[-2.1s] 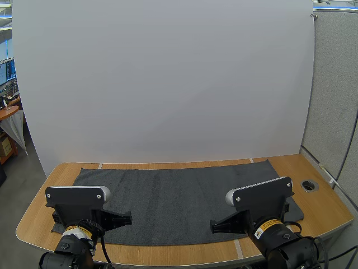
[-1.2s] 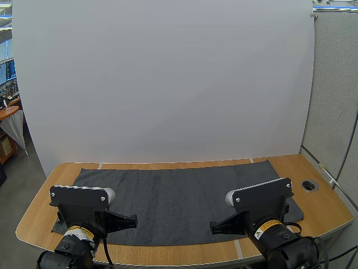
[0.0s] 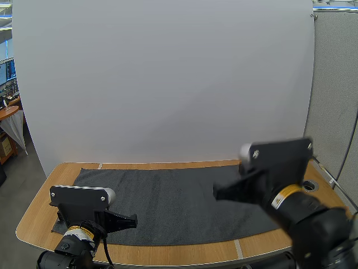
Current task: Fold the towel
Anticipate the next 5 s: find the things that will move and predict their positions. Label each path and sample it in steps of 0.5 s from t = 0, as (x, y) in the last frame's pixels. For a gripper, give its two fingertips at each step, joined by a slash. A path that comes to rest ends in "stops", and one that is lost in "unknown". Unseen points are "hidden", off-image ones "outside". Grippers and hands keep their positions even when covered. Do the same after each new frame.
right gripper: (242, 169)/(246, 169) (255, 129)/(259, 129) (266, 111)/(271, 111) (262, 100)/(266, 100) (259, 104)/(267, 106) (262, 122)/(277, 124) (265, 136)/(284, 136) (263, 147)/(280, 146) (262, 158)/(277, 157) (260, 163)/(274, 162) (258, 164)/(271, 163)

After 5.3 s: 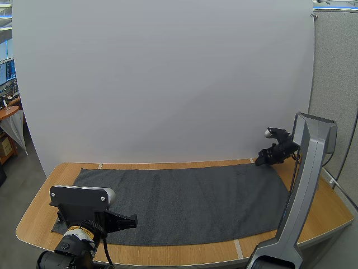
right gripper: (256, 164)/(270, 164) (261, 164)/(263, 165) (256, 148)/(258, 149) (260, 150)/(262, 151) (260, 160)/(263, 160) (263, 159)/(272, 157) (262, 160)/(273, 159) (263, 161)/(269, 161) (262, 159)/(264, 159) (250, 148)/(252, 149) (221, 143)/(222, 145)

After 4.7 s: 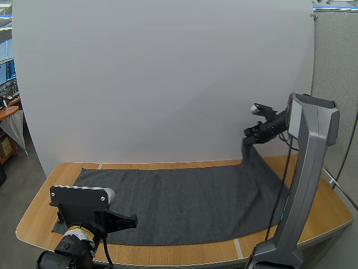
dark gray towel: (176, 202) (169, 202) (160, 203) (150, 203) (140, 203) (134, 204) (131, 205) (128, 206) (126, 205) (124, 205) (122, 205)
right gripper: (244, 143)/(246, 145) (205, 142)/(207, 145) (177, 143)/(178, 146) (148, 144)/(150, 146) (123, 147)/(125, 149) (110, 151)/(112, 153) (102, 157)/(104, 159) (93, 164)/(96, 165) (87, 169)/(89, 170) (82, 170)/(85, 172) (78, 172)/(80, 174)

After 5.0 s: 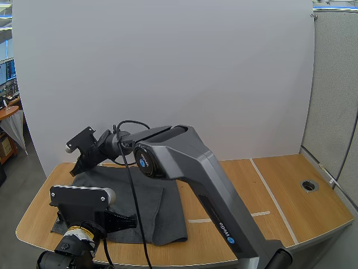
dark gray towel: (122, 205) (120, 205) (118, 204) (116, 202) (112, 199) stops
right gripper: (78, 172)/(80, 174) (76, 175)/(79, 177) (73, 172)/(77, 179) (67, 162)/(73, 172) (60, 150)/(67, 161) (69, 163)/(78, 173) (74, 146)/(81, 157) (92, 122)/(94, 136) (126, 108)/(126, 127) (157, 98)/(156, 119) (174, 101)/(177, 119)

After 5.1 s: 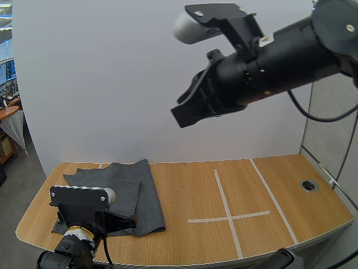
left gripper: (94, 207)/(98, 208) (84, 189)/(88, 190) (86, 176)/(90, 177) (106, 177)/(109, 179) (122, 174)/(128, 173) (135, 177)/(145, 171) (140, 181)/(150, 172) (142, 184)/(149, 174) (142, 186)/(148, 176) (141, 187)/(147, 178) (139, 187)/(143, 182)
right gripper: (178, 101)/(181, 119) (196, 105)/(198, 128) (203, 128)/(208, 162) (204, 133)/(212, 173) (205, 133)/(213, 172) (207, 133)/(214, 172) (211, 133)/(217, 172) stops

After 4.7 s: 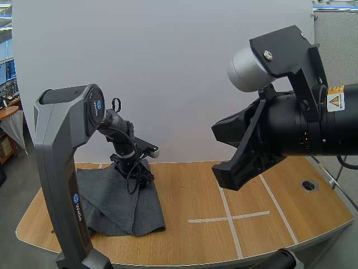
left gripper: (141, 188)/(147, 179) (138, 187)/(141, 184) (136, 182)/(139, 180) (127, 180)/(130, 178) (124, 179)/(126, 177) stops

